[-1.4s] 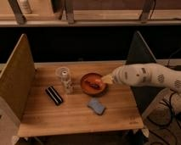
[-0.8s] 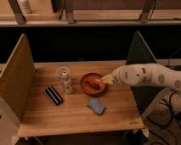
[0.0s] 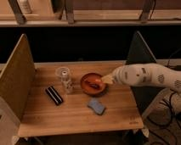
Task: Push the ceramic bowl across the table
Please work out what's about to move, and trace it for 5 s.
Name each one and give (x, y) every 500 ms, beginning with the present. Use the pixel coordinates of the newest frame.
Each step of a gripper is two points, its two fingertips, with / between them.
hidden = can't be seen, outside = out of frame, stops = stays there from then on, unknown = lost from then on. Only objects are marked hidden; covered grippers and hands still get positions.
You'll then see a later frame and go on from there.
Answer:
robot's right gripper: (115, 73)/(101, 82) (111, 75)/(105, 79) (109, 77)/(107, 78) (109, 77)/(107, 78) (109, 77)/(107, 78) (106, 79)/(104, 80) (111, 88)/(109, 89) (116, 99)/(115, 100) (113, 99)/(111, 99) (107, 97)/(106, 97) (106, 94)/(104, 95)

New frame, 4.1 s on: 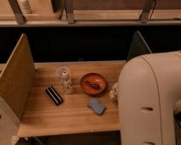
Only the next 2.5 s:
orange ceramic bowl: (94, 84) (93, 84) (93, 84) (89, 81) (86, 79) (84, 78)
dark red pepper: (93, 85) (93, 85) (92, 84) (89, 82) (85, 80) (83, 79)
robot's right gripper: (112, 99)/(110, 99) (107, 96)/(106, 97) (105, 93)/(104, 94) (100, 89)/(99, 90) (97, 84)/(96, 85) (98, 81)/(97, 82)

